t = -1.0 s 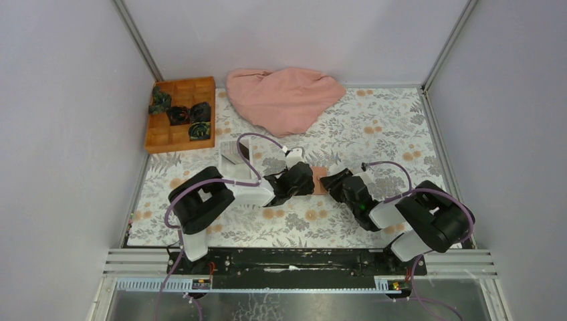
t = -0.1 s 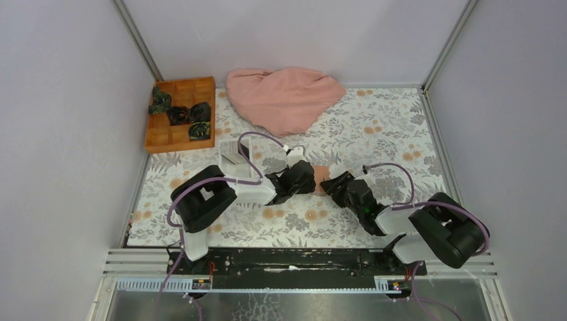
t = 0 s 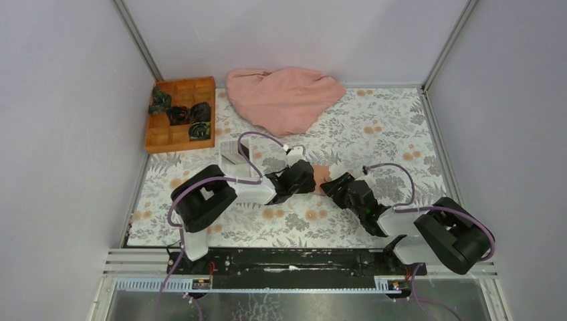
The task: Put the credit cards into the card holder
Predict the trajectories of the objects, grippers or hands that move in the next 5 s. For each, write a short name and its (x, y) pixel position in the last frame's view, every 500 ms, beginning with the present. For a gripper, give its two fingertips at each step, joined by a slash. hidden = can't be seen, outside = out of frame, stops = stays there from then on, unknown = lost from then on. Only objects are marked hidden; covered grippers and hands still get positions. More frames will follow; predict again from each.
robot's right gripper: (322, 185)/(329, 191) (328, 186)/(335, 192) (331, 182)/(337, 189) (333, 184)/(337, 190) (338, 185)/(341, 191) (332, 178)/(336, 184) (328, 176)/(331, 182) (327, 175)/(330, 180) (327, 174)/(330, 180) (328, 175)/(331, 181) (331, 177)/(334, 183)

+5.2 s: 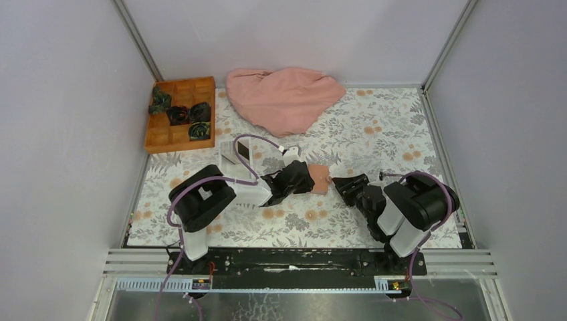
robot's right gripper: (334, 177)/(337, 184) (335, 180)/(337, 184) (331, 176)/(333, 180) (329, 175)/(331, 179) (328, 175)/(330, 179) (328, 175)/(330, 180) (332, 178)/(335, 183) (329, 176)/(331, 181) (327, 176)/(329, 180) (325, 174)/(328, 178) (323, 172)/(326, 177)

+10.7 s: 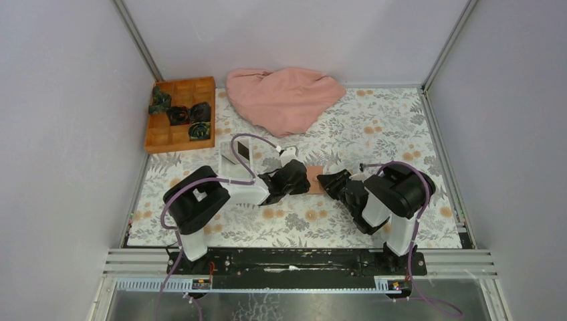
robot's left gripper: (301, 186)/(307, 185) (298, 186)/(305, 185) (292, 187)/(303, 187) (288, 189)/(300, 188) (284, 190)/(293, 190) stops
robot's right gripper: (318, 177)/(322, 180) (316, 179)/(319, 181) (313, 180)/(316, 183) (310, 182)/(313, 184) (307, 184)/(310, 186) (305, 183)/(308, 185) (304, 183)/(308, 185) (301, 181)/(305, 183) (299, 180)/(304, 182) stops

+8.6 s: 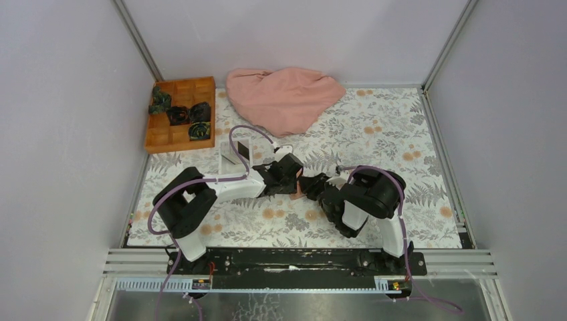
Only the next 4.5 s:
tan leather card holder: (295, 184) (293, 183) (291, 182) (290, 181) (290, 181) hidden hidden hidden hidden (283, 187)
robot's left gripper: (286, 187)/(294, 187) (285, 186)/(293, 185) (284, 184)/(291, 184) (284, 185)/(290, 185) (282, 183)/(288, 183) (279, 180)/(284, 180) (276, 181)/(285, 181) (276, 181)/(285, 182) (270, 188)/(283, 189) (269, 178)/(283, 177)
robot's right gripper: (300, 179)/(304, 181) (296, 177)/(302, 179) (295, 176)/(300, 177) (294, 176)/(300, 178) (291, 174)/(297, 176) (287, 171)/(292, 173) (286, 173)/(294, 175) (288, 176)/(297, 178) (286, 191)/(295, 191) (293, 199)/(303, 199)

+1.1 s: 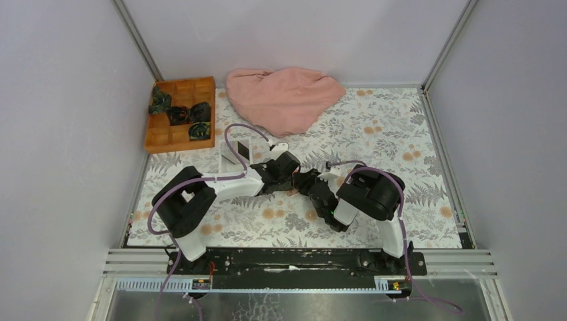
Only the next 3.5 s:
robot's left gripper: (284, 184)/(291, 184) (284, 185)/(290, 185) (281, 183)/(287, 183) (279, 180)/(284, 180) (276, 181)/(285, 181) (275, 181)/(286, 181) (270, 186)/(285, 187) (267, 181)/(280, 180)
robot's right gripper: (295, 176)/(300, 177) (293, 176)/(300, 177) (290, 174)/(296, 175) (287, 171)/(292, 172) (286, 174)/(295, 176) (289, 179)/(298, 181) (286, 193)/(295, 193) (296, 200)/(305, 200)

